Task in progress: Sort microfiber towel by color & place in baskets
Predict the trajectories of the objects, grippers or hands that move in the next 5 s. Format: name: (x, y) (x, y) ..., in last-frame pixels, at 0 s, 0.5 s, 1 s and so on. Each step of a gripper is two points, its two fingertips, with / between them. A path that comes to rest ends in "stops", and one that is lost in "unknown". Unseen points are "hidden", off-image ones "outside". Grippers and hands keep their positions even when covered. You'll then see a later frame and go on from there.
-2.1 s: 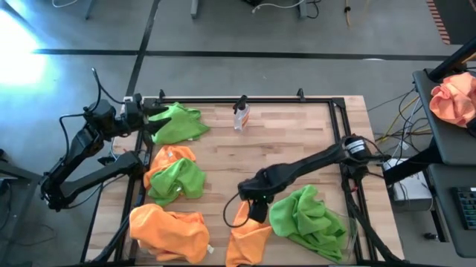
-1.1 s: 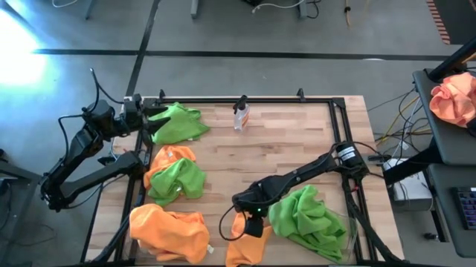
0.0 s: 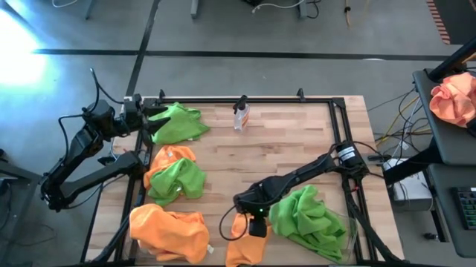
orange microfiber towel: (248, 235) (248, 236) (248, 236) (239, 226) (225, 209) (215, 194) (206, 178) (194, 184) (188, 207) (180, 217) (173, 221)
robot's left gripper: (169, 109)/(171, 117) (169, 109)/(172, 117) (169, 109)/(172, 118) (169, 109)/(172, 117) (165, 109)/(167, 118) (157, 110)/(159, 120) (156, 104)/(160, 113) (155, 98)/(161, 105) stops
robot's right gripper: (255, 228)/(255, 221) (254, 228)/(255, 222) (256, 227)/(256, 222) (252, 224)/(252, 223) (233, 199)/(233, 199) (213, 159)/(213, 159) (206, 158)/(206, 158) (198, 173)/(198, 173) (194, 197)/(194, 197) (183, 216)/(183, 216) (174, 208)/(174, 208)

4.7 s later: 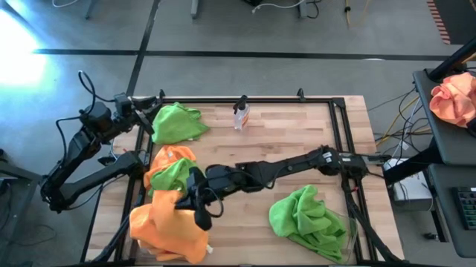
orange microfiber towel: (176, 218) (171, 223) (167, 229) (163, 233) stops
robot's left gripper: (157, 98)/(163, 104) (158, 98)/(164, 104) (160, 98)/(166, 104) (162, 99)/(167, 104) (165, 102)/(170, 108) (170, 112)/(173, 120) (168, 123)/(167, 134) (168, 114)/(170, 124) (175, 110)/(178, 119) (165, 97)/(172, 103) (165, 85)/(173, 90)
robot's right gripper: (175, 207)/(175, 207) (175, 213)/(175, 213) (177, 226)/(177, 226) (181, 235)/(181, 234) (180, 233)/(180, 227) (185, 200)/(186, 194) (199, 161)/(200, 154) (209, 133)/(212, 126) (227, 119)/(229, 112) (235, 106)/(237, 99) (236, 105)/(237, 98)

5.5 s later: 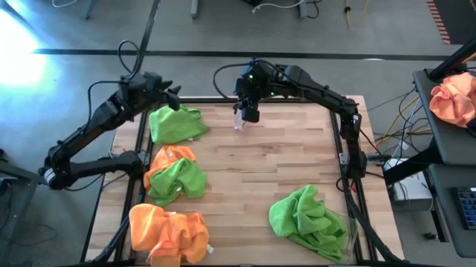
robot's left gripper: (173, 82)/(180, 86) (181, 113)/(183, 121) (177, 111)/(179, 120) (178, 122)/(179, 129) (166, 112)/(170, 118) (169, 121)/(172, 128) (171, 124)/(174, 130) (173, 124)/(177, 129) stops
robot's right gripper: (239, 102)/(240, 95) (244, 96)/(245, 89) (245, 96)/(246, 89) (249, 99)/(250, 92) (250, 100)/(251, 93) stops

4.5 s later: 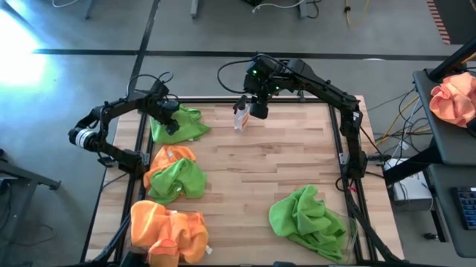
green microfiber towel: (176, 125) (176, 125) (176, 125) (176, 125) (176, 125) (176, 125) (177, 125) (181, 125) (192, 123) (209, 125) (221, 133)
robot's left gripper: (174, 124)/(178, 128) (174, 124)/(178, 128) (174, 124)/(178, 128) (175, 123)/(179, 127) (175, 124)/(179, 129) (174, 126)/(178, 131) (174, 126)/(176, 130) (181, 124)/(182, 125) (192, 123)/(192, 123) (208, 113)/(208, 113) (218, 115)/(218, 115)

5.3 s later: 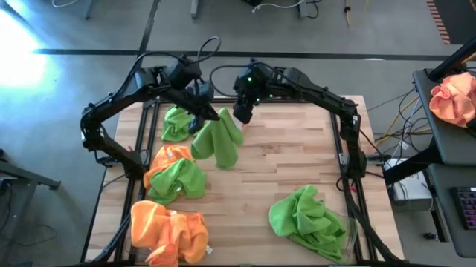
green microfiber towel: (219, 139) (223, 131) (220, 134) (225, 129) (224, 137) (224, 139) (225, 141) (237, 151) (248, 161) (262, 176) (278, 199)
robot's left gripper: (218, 118)/(218, 119) (218, 116)/(218, 116) (221, 114)/(221, 114) (222, 113)/(222, 113) (221, 118)/(221, 118) (221, 119)/(221, 119) (220, 119)/(220, 119) (215, 117)/(214, 123) (207, 116)/(207, 122) (208, 116)/(208, 123) (216, 112)/(217, 117)
robot's right gripper: (236, 104)/(239, 98) (235, 108)/(239, 101) (234, 115)/(238, 107) (229, 123)/(233, 116) (229, 123)/(232, 116) (230, 121)/(231, 119) (232, 121)/(232, 120) (238, 123)/(238, 123) (250, 140)/(251, 140) (270, 155)/(270, 155) (282, 190)/(282, 190)

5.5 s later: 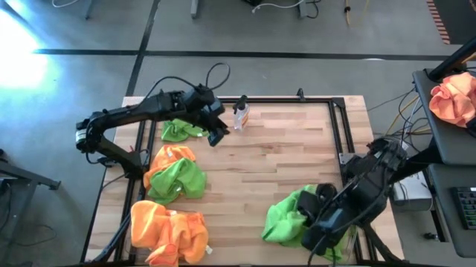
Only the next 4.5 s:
robot's left gripper: (226, 127)/(228, 132) (236, 131)/(237, 136) (236, 126)/(236, 132) (236, 127)/(236, 134) (236, 127)/(236, 133) (235, 128)/(235, 134) (230, 131)/(230, 137) (198, 136)/(200, 142) (183, 133)/(182, 140) (179, 137)/(178, 144)
robot's right gripper: (304, 223)/(304, 223) (329, 223)/(329, 223) (350, 225)/(350, 225) (343, 229)/(343, 229) (339, 230)/(342, 226) (330, 235)/(332, 228) (313, 208)/(315, 202) (288, 164)/(291, 160) (282, 148)/(285, 145) (269, 134)/(272, 131)

